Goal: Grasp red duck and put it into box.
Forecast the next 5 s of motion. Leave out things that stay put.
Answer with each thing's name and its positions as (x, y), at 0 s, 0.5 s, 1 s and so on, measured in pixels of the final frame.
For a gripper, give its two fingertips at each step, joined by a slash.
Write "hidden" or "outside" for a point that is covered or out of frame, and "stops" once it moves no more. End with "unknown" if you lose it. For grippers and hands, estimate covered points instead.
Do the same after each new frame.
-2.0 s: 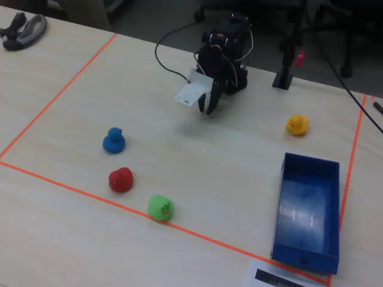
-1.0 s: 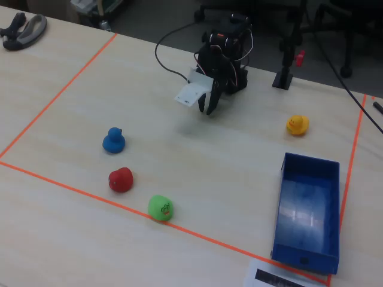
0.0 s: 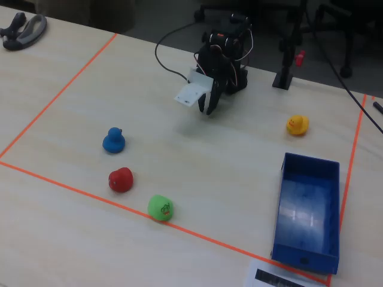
gripper: (203, 113)/(206, 114) (203, 113)/(205, 113) (194, 108)/(195, 109) (155, 76)/(168, 84) (111, 70)/(125, 81) (104, 103)/(121, 116) (96, 120)/(115, 134) (88, 133)/(111, 149) (89, 155)/(111, 170) (95, 166)/(116, 181) (98, 174)/(118, 188)

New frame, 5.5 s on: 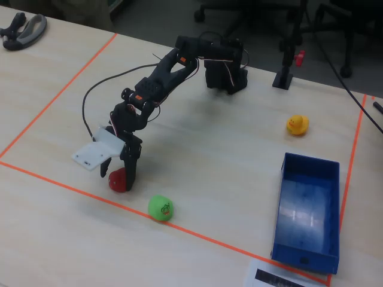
red duck: (121, 180) (117, 179) (112, 171) (153, 130) (240, 103) (279, 124) (304, 156) (310, 181) (307, 189) stops
gripper: (103, 180)/(122, 193) (107, 180)/(124, 193) (109, 177)/(112, 180) (136, 136)/(140, 138) (241, 105)/(246, 105) (307, 121)/(312, 120) (316, 165)/(322, 165) (298, 177)/(323, 177) (235, 150)/(235, 150) (213, 114)/(213, 114) (209, 117)/(209, 117)

